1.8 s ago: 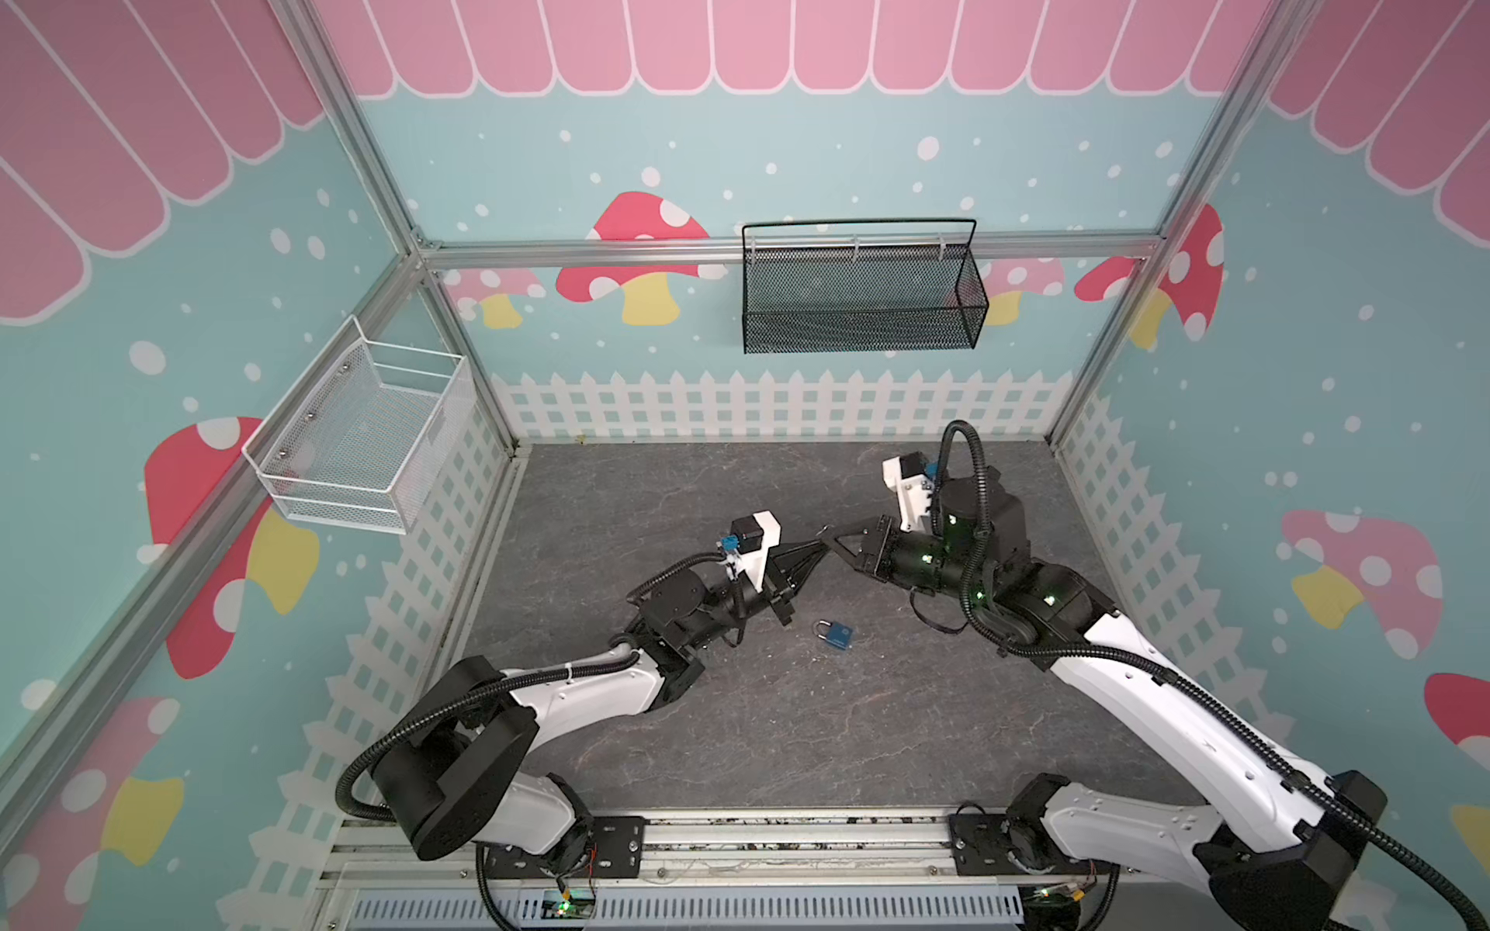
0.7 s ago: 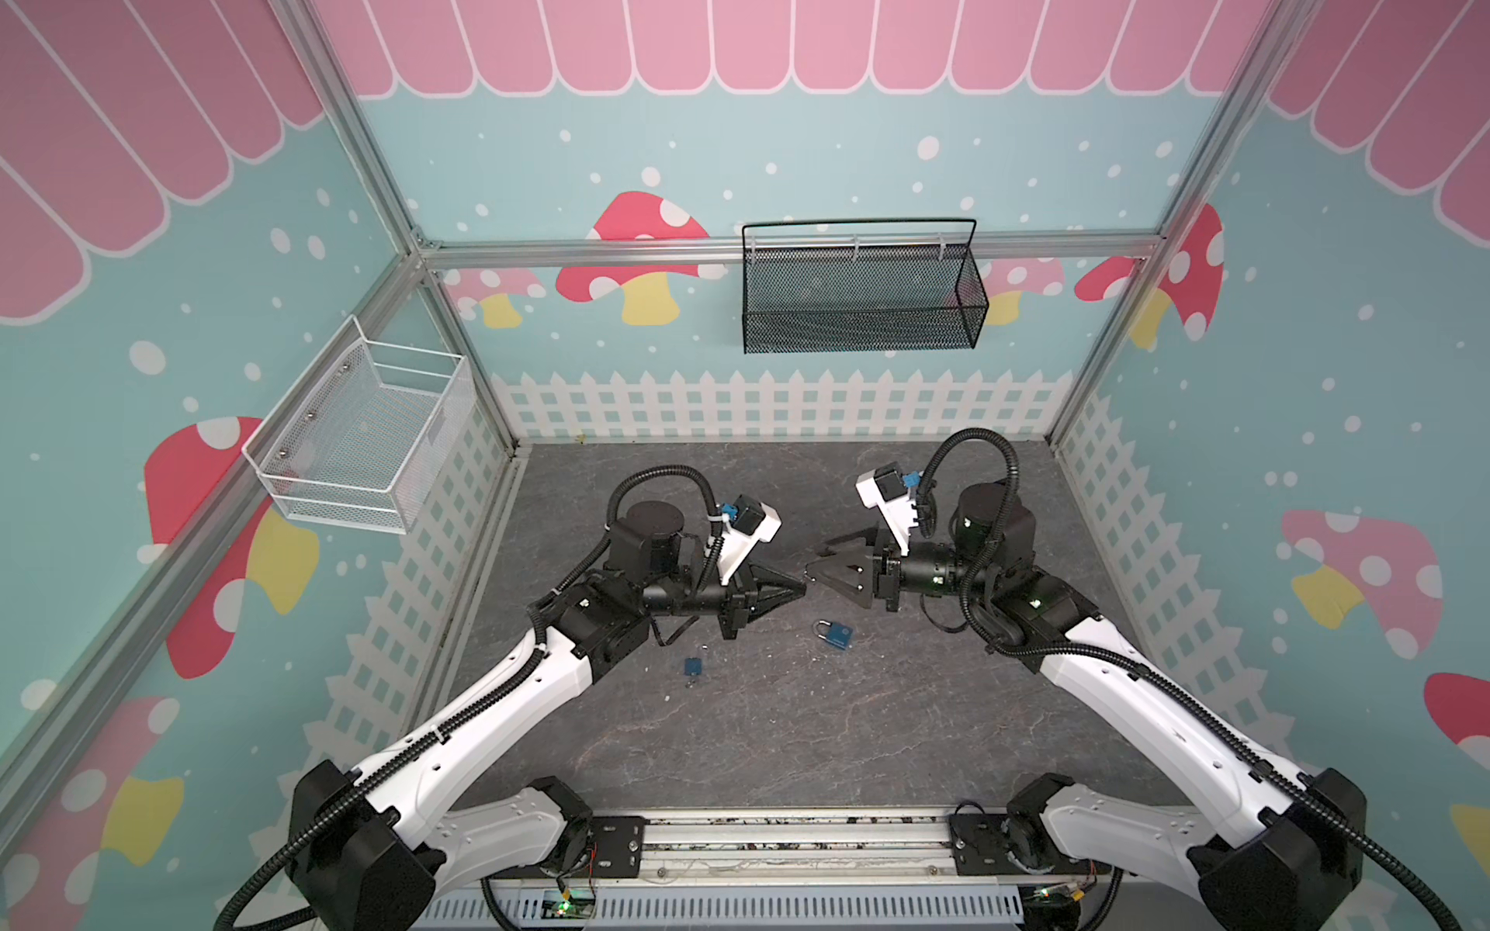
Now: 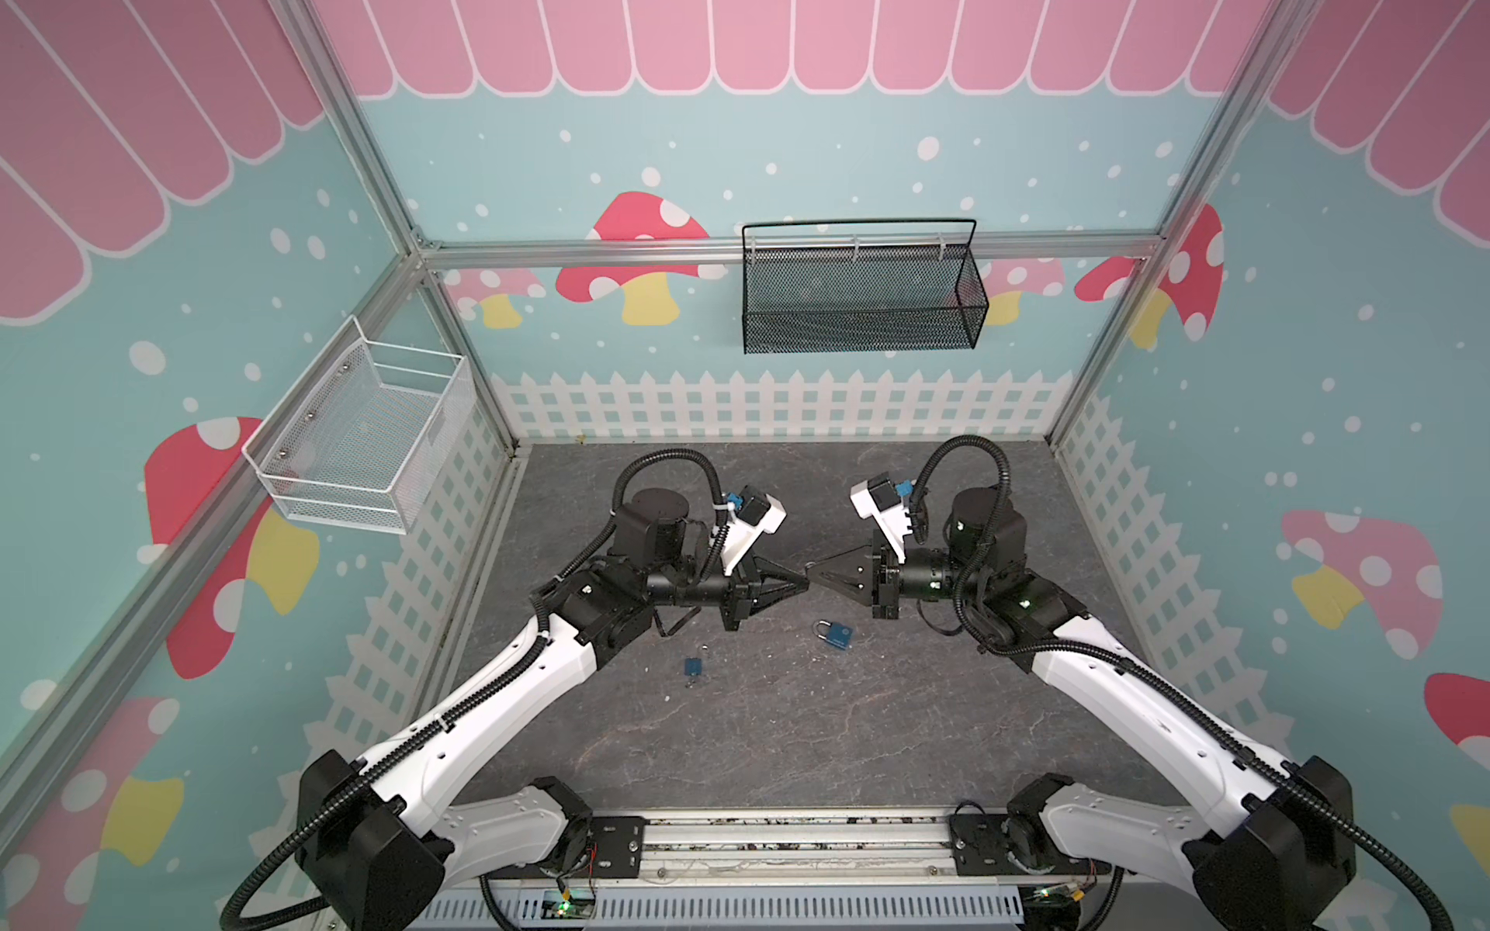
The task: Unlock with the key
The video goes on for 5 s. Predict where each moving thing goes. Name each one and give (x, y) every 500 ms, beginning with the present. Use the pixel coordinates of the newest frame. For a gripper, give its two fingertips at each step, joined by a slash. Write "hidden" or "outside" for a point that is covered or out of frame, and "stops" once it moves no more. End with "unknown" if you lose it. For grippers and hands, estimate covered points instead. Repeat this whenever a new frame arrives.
small silver key: (805, 575) (817, 568) (819, 542) (823, 534) (827, 526) (822, 510) (831, 535) (834, 535) (837, 535) (863, 562) (903, 605)
robot's left gripper: (807, 585)/(807, 585) (773, 564)/(788, 576) (789, 530)/(801, 531) (810, 532)/(815, 533) (817, 523)/(817, 523) (815, 504)/(815, 504) (825, 528)/(825, 528) (829, 533)/(829, 533) (831, 529)/(831, 529) (799, 524)/(818, 523) (824, 646)/(850, 634)
robot's right gripper: (808, 574)/(808, 574) (823, 570)/(823, 570) (826, 544)/(826, 544) (823, 535)/(823, 535) (824, 535)/(824, 535) (825, 553)/(827, 545) (827, 553)/(828, 545) (835, 547)/(835, 542) (834, 550)/(834, 549) (874, 546)/(874, 546) (912, 614)/(912, 614)

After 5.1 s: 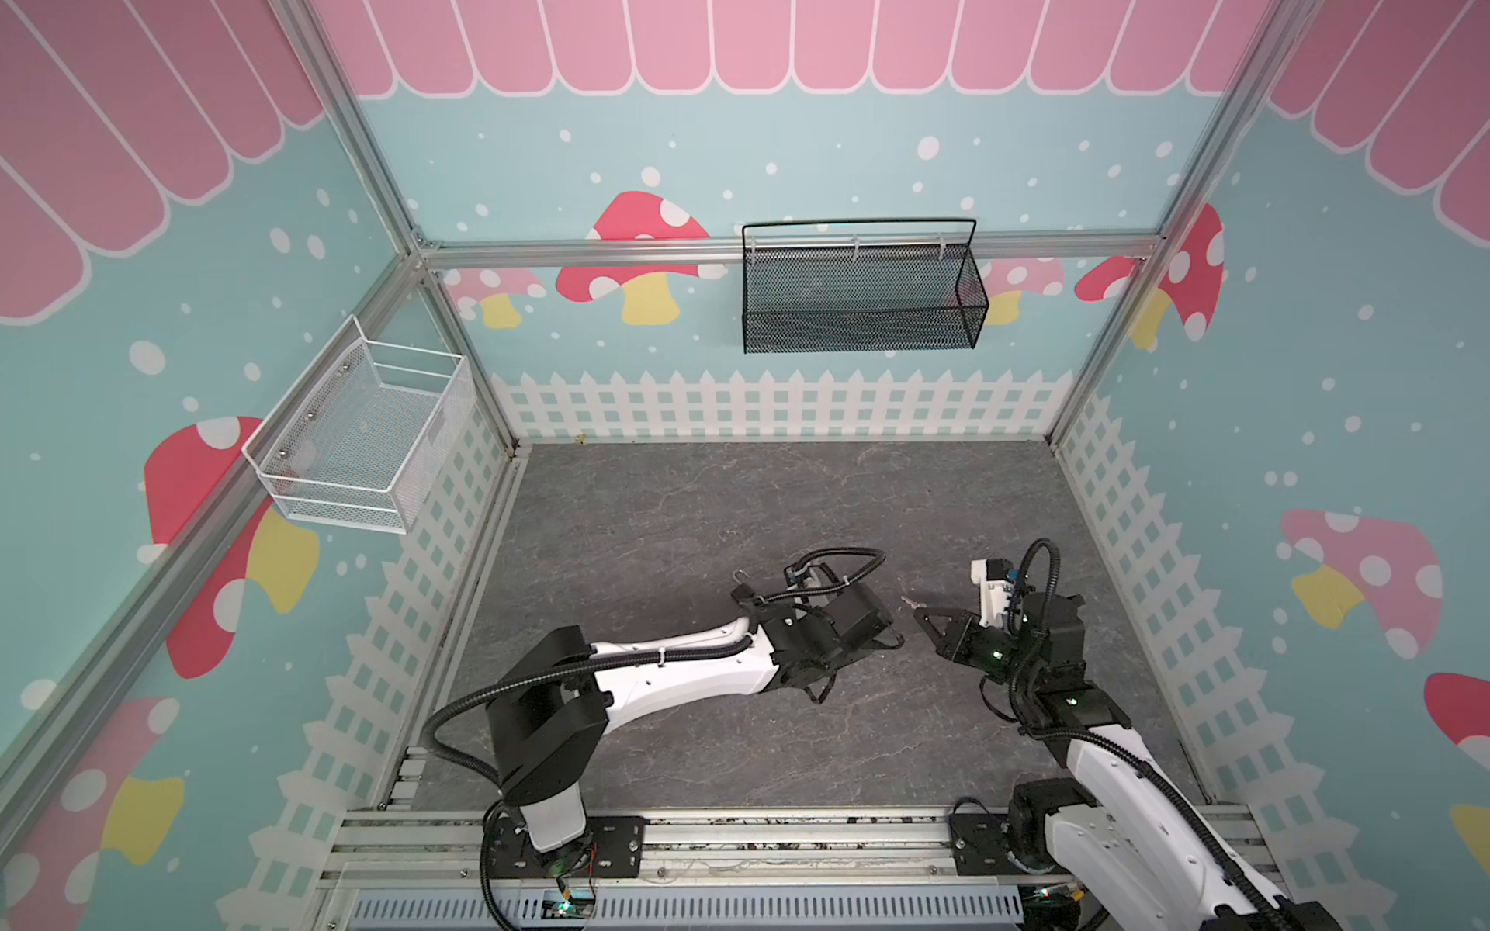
small silver key: (910, 605) (924, 610) (924, 610) (923, 610) (919, 608) (900, 607) (871, 606) (845, 604) (835, 600) stops
robot's left gripper: (832, 642)/(858, 630) (829, 647)/(858, 632) (829, 641)/(856, 626) (832, 638)/(856, 630) (833, 634)/(856, 627) (838, 629)/(853, 624) (813, 598)/(826, 587) (809, 595)/(818, 580) stops
robot's right gripper: (918, 613)/(918, 613) (931, 616)/(931, 616) (932, 614)/(932, 614) (928, 608)/(928, 608) (925, 609)/(925, 609) (924, 613)/(924, 613) (877, 618)/(877, 618) (850, 609)/(850, 609) (839, 605)/(839, 605) stops

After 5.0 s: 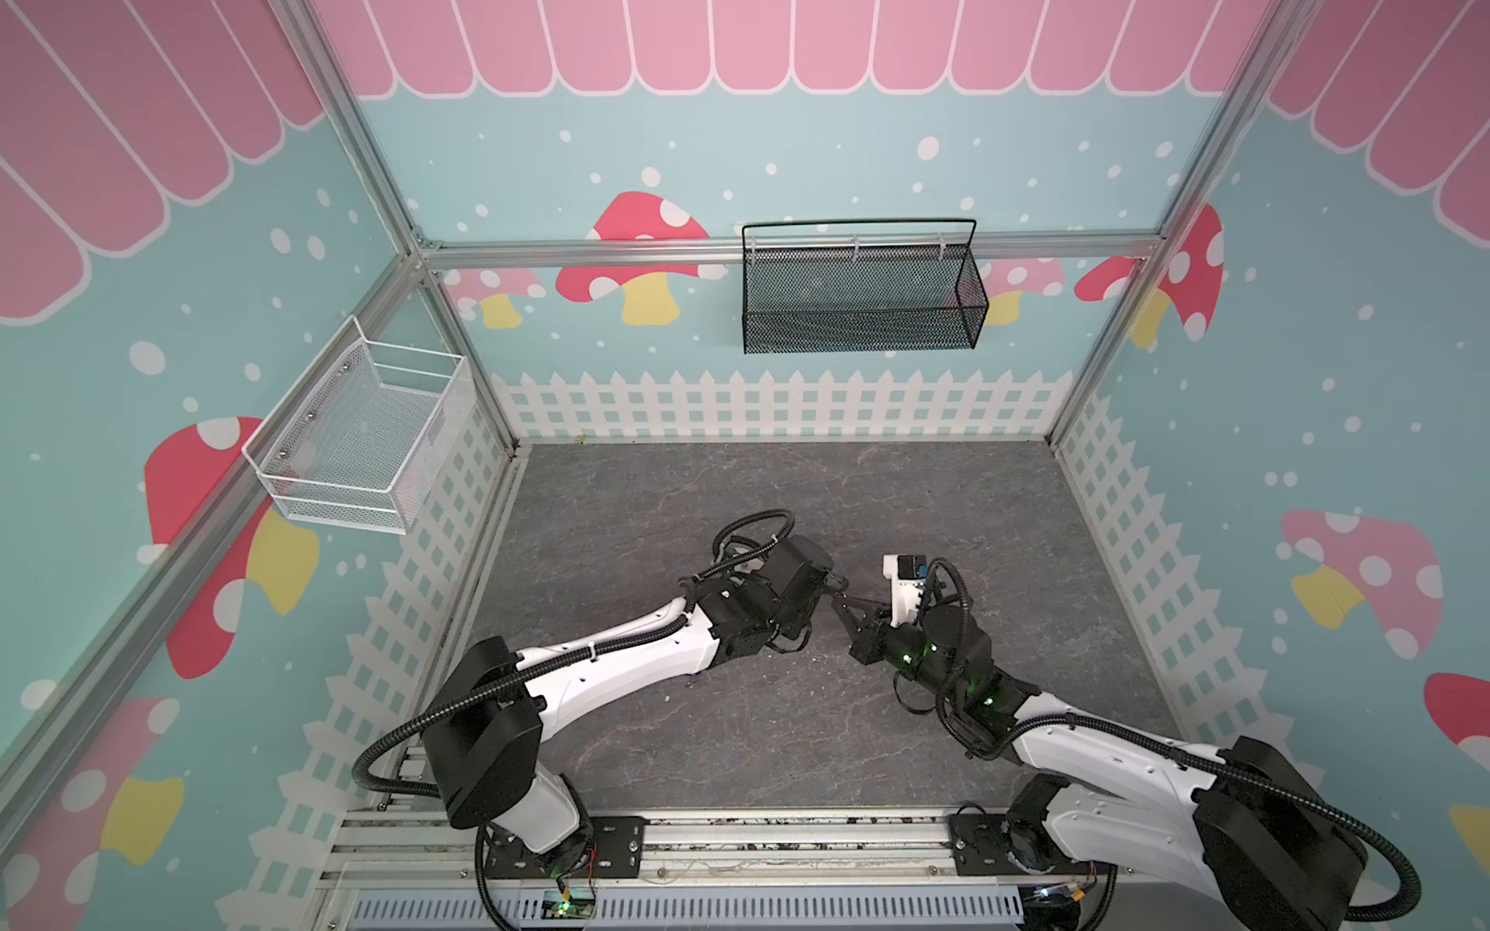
small silver key: (831, 596) hidden hidden hidden hidden hidden (796, 559) (801, 563) stops
robot's left gripper: (810, 588)/(817, 572) (807, 581)/(813, 565) (803, 574)/(808, 558) (793, 563)/(798, 547) (799, 562)/(805, 546) (786, 553)/(794, 539) (782, 551)/(792, 538) (788, 562)/(788, 562) (758, 554)/(774, 532) (781, 566)/(806, 534) (797, 561)/(811, 543)
robot's right gripper: (834, 601)/(834, 601) (829, 591)/(829, 591) (822, 585)/(822, 585) (804, 579)/(805, 579) (816, 580)/(816, 580) (803, 574)/(803, 574) (793, 562)/(793, 562) (804, 571)/(804, 571) stops

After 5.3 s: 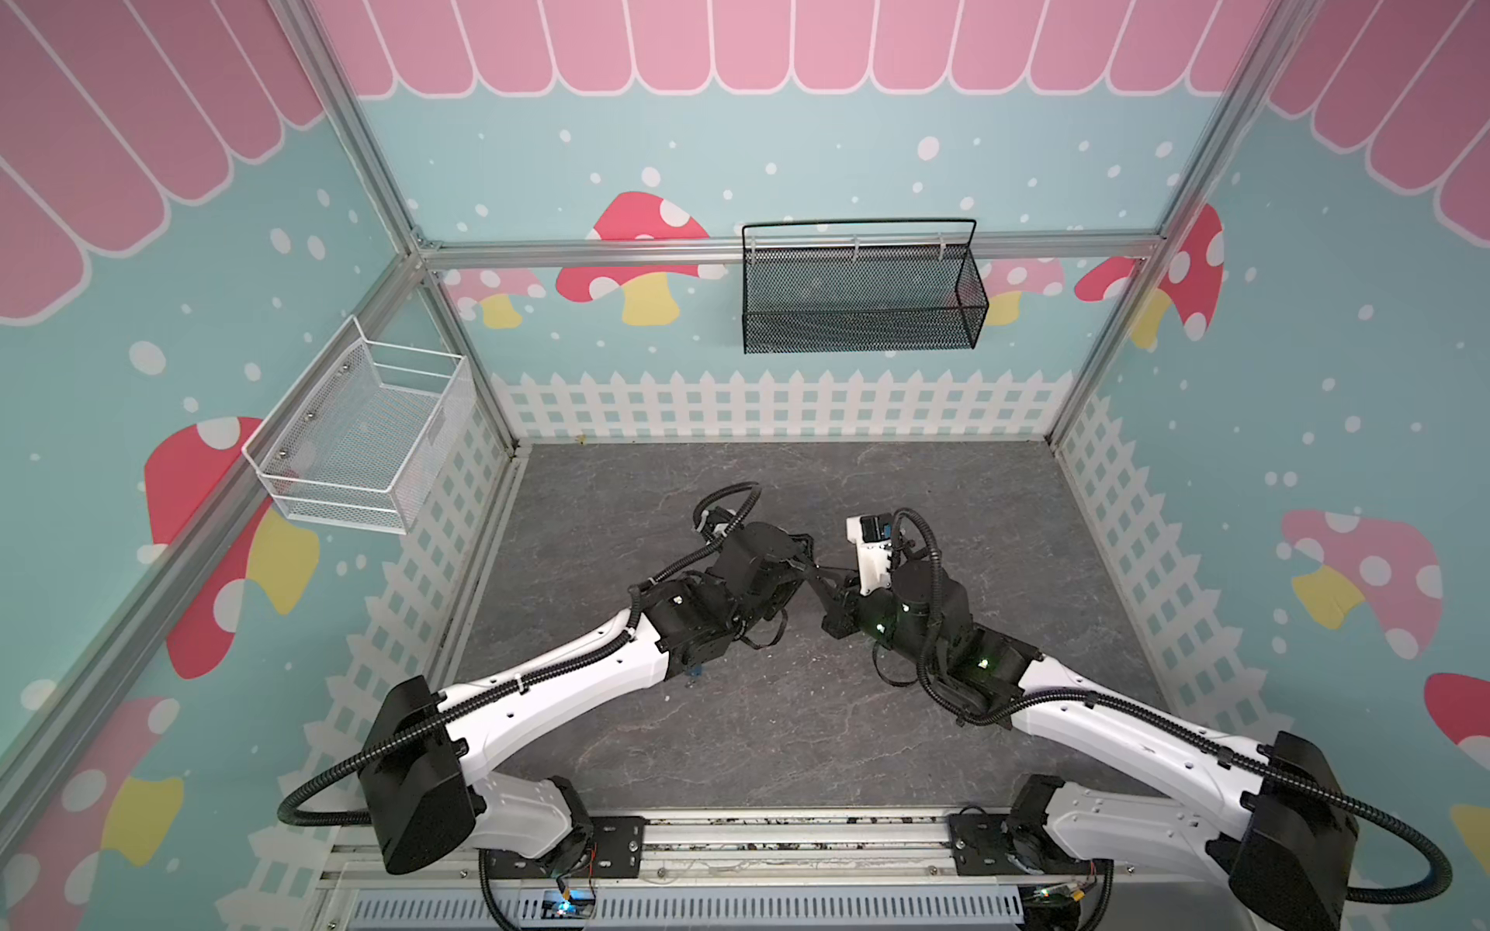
small silver key: (808, 566) (812, 570) (811, 575) (810, 581) (808, 588) (808, 588) (808, 587) hidden hidden hidden (801, 647)
larger blue padlock: (796, 549) (798, 549) (795, 562) (792, 579) (788, 595) (788, 598) (789, 598) hidden hidden hidden (805, 628)
robot's left gripper: (798, 557)/(809, 543) (806, 556)/(815, 542) (803, 553)/(811, 541) (755, 554)/(771, 550) (786, 593)/(802, 602) (793, 593)/(808, 605) (793, 593)/(807, 605) (796, 595)/(812, 603) (802, 628)/(821, 633) (616, 531)/(674, 515) (566, 579)/(621, 569)
robot's right gripper: (807, 573)/(807, 573) (812, 576)/(812, 576) (809, 575)/(809, 575) (821, 543)/(847, 543) (795, 576)/(831, 566) (790, 564)/(829, 554) (806, 559)/(846, 550) (860, 572)/(901, 570) (912, 557)/(961, 568) (1001, 546)/(1056, 568) (980, 548)/(1038, 553)

